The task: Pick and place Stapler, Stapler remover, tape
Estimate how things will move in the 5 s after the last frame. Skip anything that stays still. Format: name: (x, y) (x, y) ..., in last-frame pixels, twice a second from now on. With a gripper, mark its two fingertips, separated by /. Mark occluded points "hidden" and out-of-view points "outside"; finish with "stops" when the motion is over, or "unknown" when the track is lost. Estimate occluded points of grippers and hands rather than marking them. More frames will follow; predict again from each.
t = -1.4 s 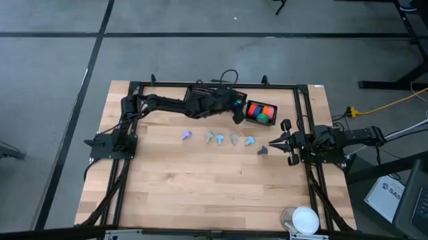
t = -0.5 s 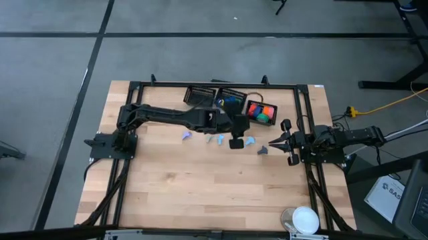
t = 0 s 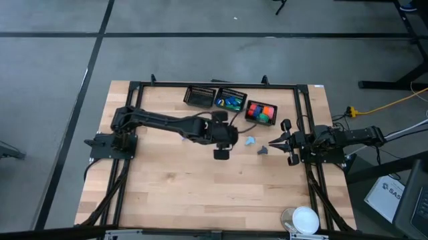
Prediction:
purple staple remover: (187, 135) hidden hidden hidden hidden hidden hidden hidden (211, 121) (216, 113) (216, 99)
robot's left gripper: (230, 130)/(230, 137) (206, 131)/(208, 137) (185, 130)/(189, 134) (181, 136)/(185, 140) (182, 133)/(187, 139) (181, 132)/(186, 138) (186, 135)/(187, 136) (190, 134)/(191, 135) (204, 126)/(204, 128) (217, 113)/(218, 114) (214, 97)/(215, 99)

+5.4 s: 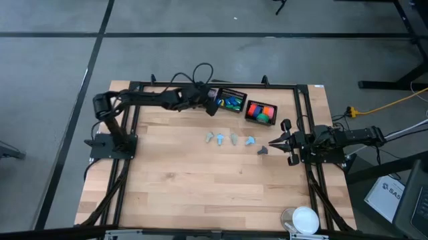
robot's left gripper: (211, 97)/(212, 97) (207, 98)/(208, 99) (206, 97)/(208, 98) (206, 96)/(209, 98) (214, 99)/(216, 102) (219, 129)/(221, 133) (210, 143)/(213, 146) (206, 140)/(210, 144) (206, 137)/(211, 142) (208, 136)/(210, 138) (208, 132)/(209, 133)

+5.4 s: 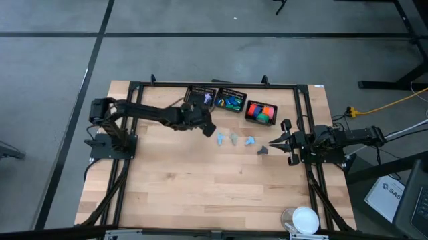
robot's left gripper: (204, 117)/(206, 118) (198, 100)/(200, 101) (198, 95)/(199, 95) (200, 99)/(201, 99) (198, 98)/(200, 99) (196, 96)/(201, 98) (200, 92)/(205, 95) (218, 110)/(221, 115) (221, 139)/(224, 145) (221, 146)/(225, 149) (220, 144)/(224, 145)

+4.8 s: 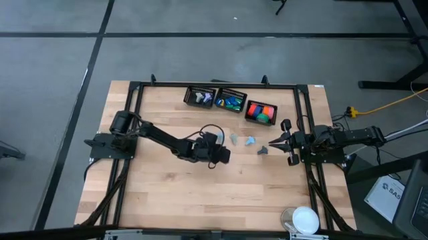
light blue staple remover: (220, 139) (219, 138) (220, 137) (222, 137) (223, 137) (215, 126) hidden hidden hidden hidden hidden
robot's left gripper: (222, 146)/(226, 148) (218, 140)/(222, 142) (218, 138)/(224, 141) (220, 137)/(227, 140) (222, 139)/(223, 140) (216, 129)/(217, 130) (196, 102)/(198, 102) (194, 96)/(195, 96) (192, 96)/(193, 96) stops

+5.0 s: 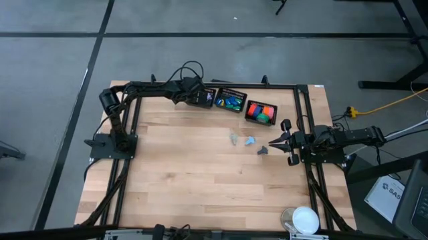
robot's left gripper: (190, 95)/(193, 96) (189, 92)/(194, 93) (196, 91)/(202, 94) (207, 108)/(211, 114) (213, 141)/(212, 147) (192, 147)/(191, 151) (178, 149)/(177, 153) (172, 143)/(171, 147) (171, 136)/(171, 140) stops

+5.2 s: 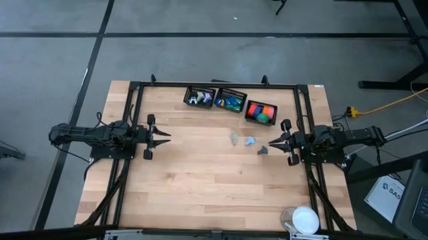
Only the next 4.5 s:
robot's right gripper: (269, 145)/(269, 143) (269, 145)/(269, 143) (270, 144)/(270, 142) (270, 137)/(270, 135) (264, 137)/(264, 133) (250, 141)/(250, 134) (246, 140)/(246, 132) (242, 153)/(241, 146) (228, 166)/(226, 158) (230, 162)/(229, 156)

